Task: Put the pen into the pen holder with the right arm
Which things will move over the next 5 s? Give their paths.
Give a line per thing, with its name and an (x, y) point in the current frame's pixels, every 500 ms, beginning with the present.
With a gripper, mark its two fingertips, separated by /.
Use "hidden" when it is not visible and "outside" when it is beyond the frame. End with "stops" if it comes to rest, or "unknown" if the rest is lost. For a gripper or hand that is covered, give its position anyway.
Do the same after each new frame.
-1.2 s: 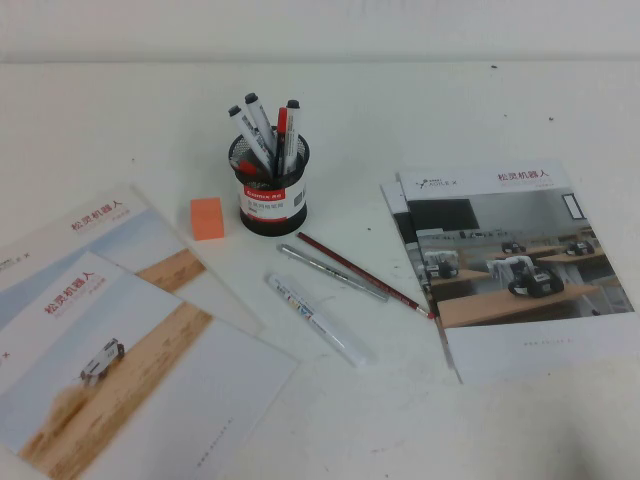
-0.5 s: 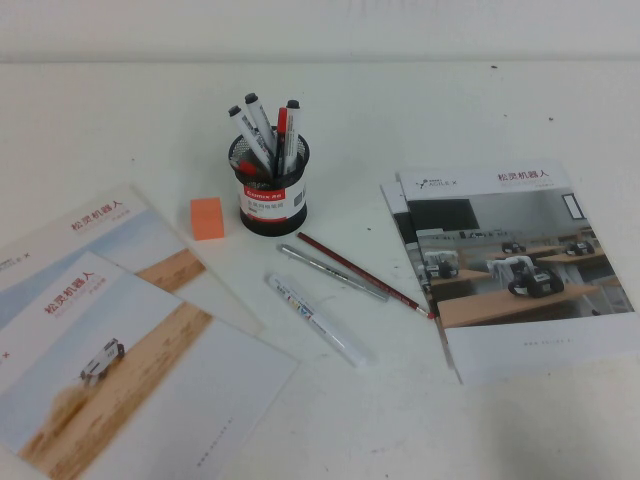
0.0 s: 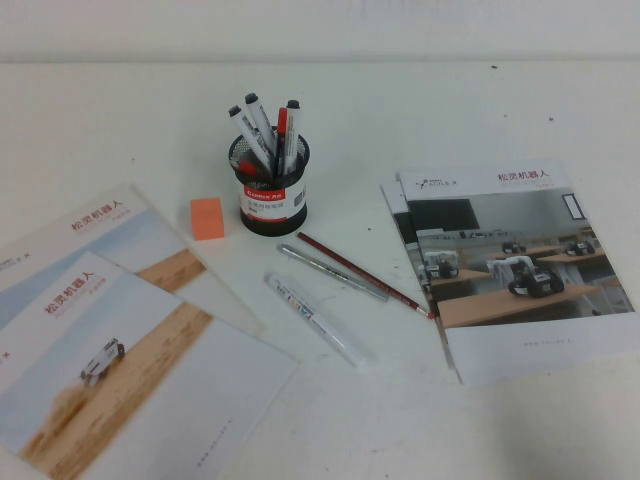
white paint marker: (317, 319) (317, 319) (317, 319) (317, 319) (317, 319) (318, 319) (319, 320) (320, 318) (226, 217) (210, 185) (231, 97)
robot's right gripper: outside outside outside (555, 323)/(555, 323) (416, 319)/(416, 319) (333, 291)/(351, 275) (319, 341)/(335, 321) (302, 318)/(309, 311) (212, 218)/(221, 211) (190, 197)/(199, 190) (208, 59)/(221, 55)

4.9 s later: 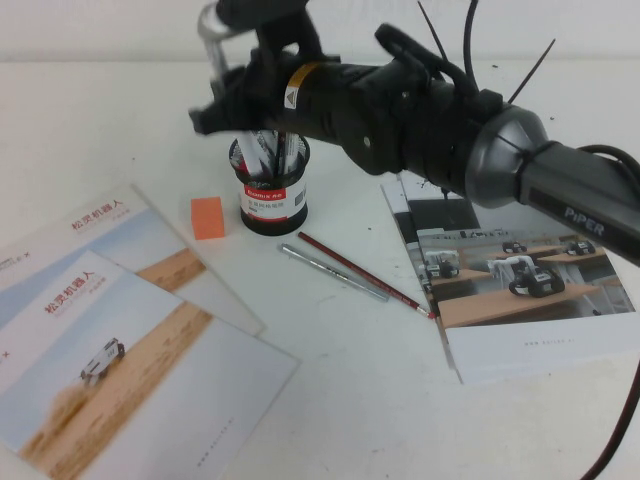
white paint marker: (232, 101) (225, 81) (254, 130) (273, 161) (276, 165) (278, 168) stops
robot's right gripper: (218, 89)/(230, 84) (213, 66)/(225, 62) (251, 82)/(262, 78) (240, 84)/(270, 74) (310, 80)/(310, 80) (473, 178)/(473, 178) (627, 278)/(627, 278) outside outside outside outside

